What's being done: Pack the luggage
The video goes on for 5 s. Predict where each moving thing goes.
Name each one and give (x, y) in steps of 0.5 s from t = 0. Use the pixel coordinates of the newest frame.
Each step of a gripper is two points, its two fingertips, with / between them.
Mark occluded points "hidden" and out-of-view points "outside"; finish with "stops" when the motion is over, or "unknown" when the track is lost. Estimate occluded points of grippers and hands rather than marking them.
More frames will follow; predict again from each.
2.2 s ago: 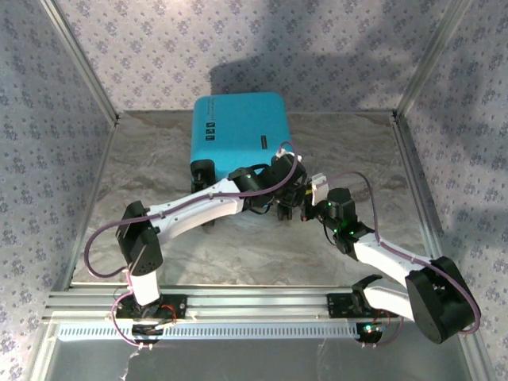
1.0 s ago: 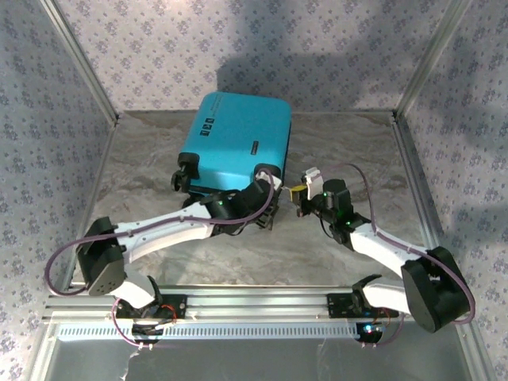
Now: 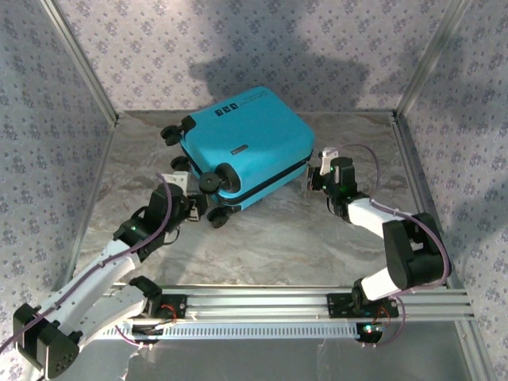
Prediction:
turquoise wheeled suitcase: (241, 152) (245, 154) (245, 154) (245, 154) (245, 154) (247, 152) (250, 149) stops
robot's left gripper: (190, 196)/(203, 196) (178, 190)/(196, 187) (193, 206)/(210, 197) (213, 204)/(228, 190) (214, 200)/(228, 186) (211, 195)/(220, 187) (199, 182)/(206, 178) (189, 182)/(197, 176) (207, 204)/(217, 190) (221, 196)/(231, 180) (209, 182)/(219, 165)
robot's right gripper: (310, 168)/(311, 168) (298, 182)/(299, 182) (299, 181)/(300, 181) (300, 182)/(300, 182) (300, 182)/(300, 182) (301, 183)/(301, 183) (314, 177)/(314, 177) stops

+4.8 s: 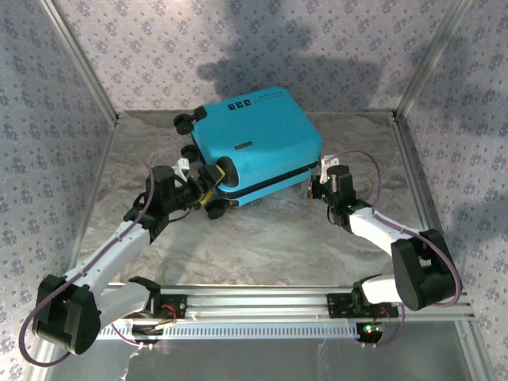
turquoise wheeled suitcase: (251, 148) (251, 148) (248, 148) (246, 148) (242, 145) (238, 138) (234, 133) (234, 133) (234, 133) (235, 131) (237, 127)
robot's left gripper: (212, 190)/(223, 173) (212, 180)/(220, 166) (215, 177)/(219, 172) (197, 176)/(203, 173) (185, 165)/(193, 163) (158, 163)/(162, 162) (154, 171)/(162, 168) (168, 184)/(180, 171) (174, 159)/(183, 142) (177, 152)/(182, 145) (180, 144)/(180, 144)
robot's right gripper: (314, 177)/(315, 177) (315, 177)/(315, 177) (316, 176)/(316, 176) (303, 185)/(303, 185) (301, 185)/(301, 185) (316, 178)/(316, 178) (299, 174)/(303, 173) (291, 176)/(301, 174) (286, 184)/(297, 182) (281, 190)/(291, 187) (277, 188)/(288, 185)

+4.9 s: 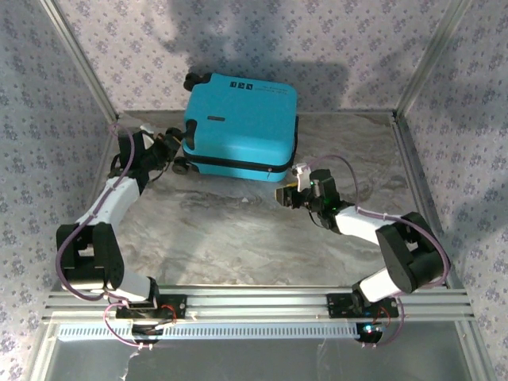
turquoise wheeled suitcase: (237, 127) (237, 127) (237, 127) (237, 127) (237, 126) (235, 127) (232, 136) (232, 138) (233, 138) (235, 137) (237, 138)
robot's left gripper: (179, 144)/(179, 144) (180, 147)/(180, 147) (175, 151)/(182, 136) (173, 145)/(180, 130) (179, 137)/(182, 127) (179, 135)/(181, 127) (176, 157)/(180, 147) stops
robot's right gripper: (277, 190)/(288, 187) (275, 181)/(286, 180) (274, 180)/(285, 180) (276, 183)/(287, 182) (277, 184)/(289, 183) (277, 189)/(288, 187) (275, 190)/(287, 189) (271, 182)/(279, 182) (272, 180)/(273, 180) (279, 180)/(279, 180) (277, 192)/(277, 192)

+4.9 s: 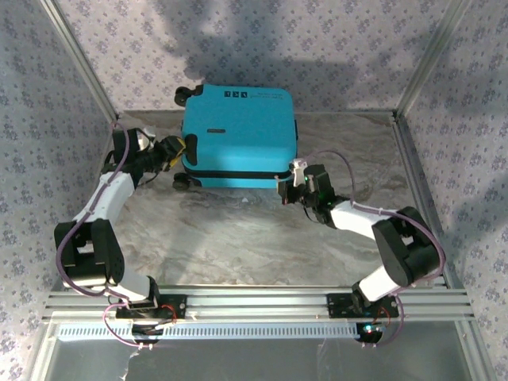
turquoise wheeled suitcase: (237, 137) (239, 143) (242, 144) (231, 149) (232, 152) (230, 154) (230, 153) (229, 153) (232, 152) stops
robot's left gripper: (178, 155)/(182, 147) (177, 159)/(181, 151) (179, 159)/(183, 152) (167, 156)/(171, 149) (171, 170)/(177, 162) (172, 176)/(178, 168) (172, 175)/(177, 167) (171, 174)/(176, 166) (172, 174)/(178, 166) (176, 174)/(182, 167) (176, 175)/(182, 167)
robot's right gripper: (280, 184)/(280, 184) (284, 194)/(284, 194) (284, 197)/(284, 197) (286, 194)/(291, 192) (276, 198)/(285, 196) (275, 199)/(285, 197) (274, 200)/(283, 198) (272, 198)/(281, 198) (267, 204)/(275, 204) (265, 210)/(273, 209) (272, 206)/(280, 207)

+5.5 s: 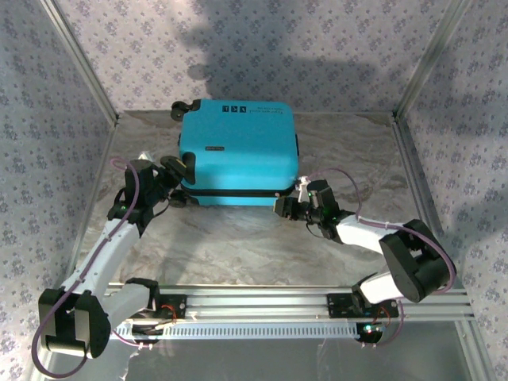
robot's right gripper: (274, 205)/(282, 205) (273, 204)/(281, 206) (273, 205)/(279, 206) (269, 200)/(275, 200) (268, 197)/(274, 197) (274, 204)/(281, 205) (272, 205)/(279, 206) (273, 202)/(276, 202) (276, 198)/(276, 198) (285, 197)/(286, 197) (291, 193)/(291, 193)

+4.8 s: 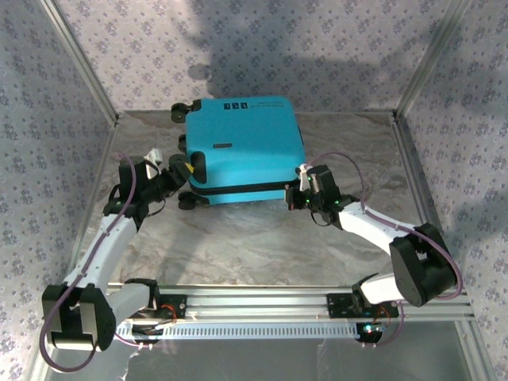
turquoise wheeled suitcase: (241, 151) (243, 150) (240, 148) (245, 148) (251, 148) (258, 148) stops
robot's left gripper: (183, 176)/(189, 170) (185, 177)/(191, 173) (180, 173)/(182, 172) (182, 173)/(182, 173) (176, 169)/(176, 169) (177, 172)/(178, 171) (185, 173)/(192, 169) stops
robot's right gripper: (288, 194)/(289, 194) (292, 193)/(293, 193) (277, 194)/(278, 194) (289, 195)/(289, 195) (306, 194)/(306, 194) (307, 190)/(316, 189) (299, 201)/(311, 202) (297, 191)/(309, 192) (299, 189)/(307, 190) (303, 188)/(306, 188) (304, 190)/(305, 190)

